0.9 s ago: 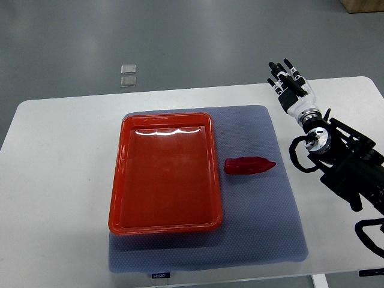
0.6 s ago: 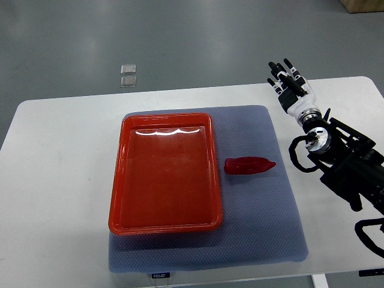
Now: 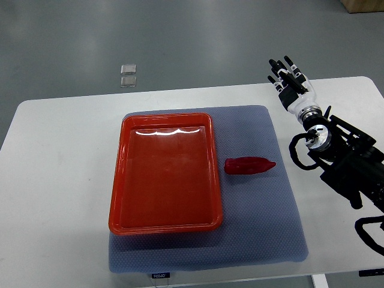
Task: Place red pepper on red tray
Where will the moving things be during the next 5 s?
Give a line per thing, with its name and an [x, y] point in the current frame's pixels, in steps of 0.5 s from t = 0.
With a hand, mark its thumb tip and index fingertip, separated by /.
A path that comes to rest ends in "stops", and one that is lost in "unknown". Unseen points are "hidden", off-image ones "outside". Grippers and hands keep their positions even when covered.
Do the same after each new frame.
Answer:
red pepper: [248, 166] [248, 166] [248, 166] [248, 166] [248, 166] [248, 166] [248, 166] [248, 169] [246, 161] [230, 136] [182, 140]
black and white robot hand: [271, 61]/[286, 57] [276, 57]/[292, 53] [280, 29]/[299, 8] [268, 87]/[259, 57] [263, 138]/[234, 108] [262, 164]/[227, 141] [259, 178]/[226, 156] [255, 172]/[237, 163] [253, 161]/[238, 155] [237, 135]/[222, 129] [191, 140]/[175, 132]

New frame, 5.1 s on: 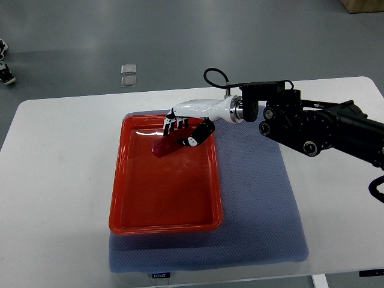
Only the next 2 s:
red pepper: [172, 142] [167, 148] stops
black and white robot hand: [182, 143]/[166, 134] [183, 153]/[156, 122] [195, 131]/[175, 91] [220, 78]/[225, 43] [250, 56]/[267, 37]

